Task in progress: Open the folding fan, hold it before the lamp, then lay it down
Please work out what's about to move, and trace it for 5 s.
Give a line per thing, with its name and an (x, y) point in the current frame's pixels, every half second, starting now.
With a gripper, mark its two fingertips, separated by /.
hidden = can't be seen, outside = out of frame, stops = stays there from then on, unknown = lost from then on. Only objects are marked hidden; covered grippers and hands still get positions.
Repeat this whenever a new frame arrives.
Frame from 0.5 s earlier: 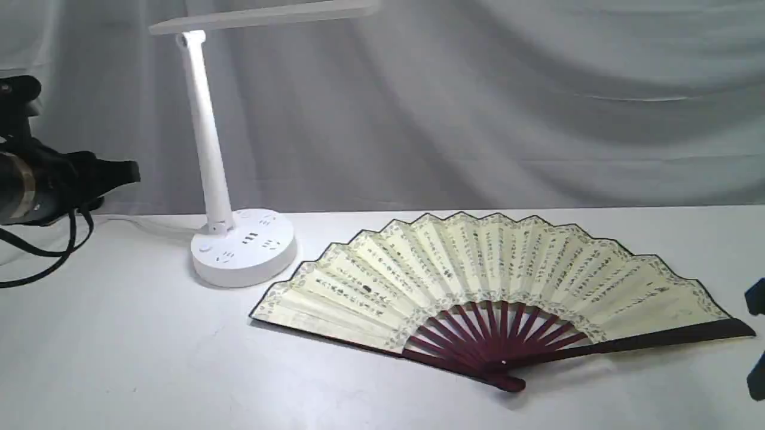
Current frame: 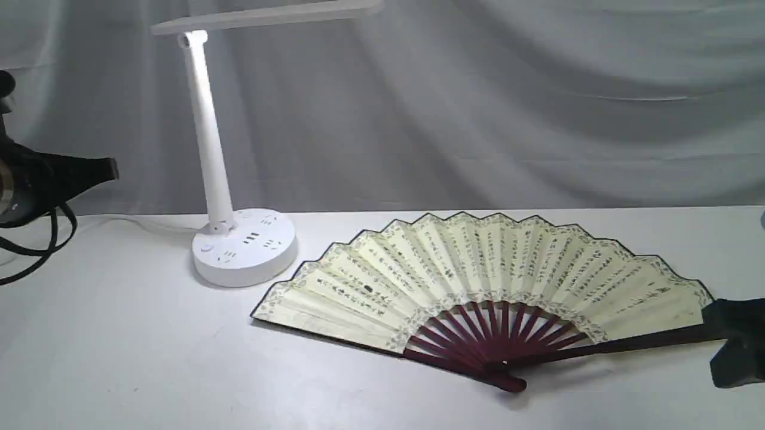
robot's left gripper: (53, 187)/(57, 187) (20, 238)/(20, 238) (15, 343)/(15, 343) (36, 349)/(36, 349) (25, 350)/(25, 350) outside outside outside outside outside outside
robot's right gripper: (716, 375)/outside (736, 382)/(737, 382) (710, 379)/(710, 379) (738, 374)/(738, 374) (758, 369)/(758, 369) outside outside outside outside outside outside

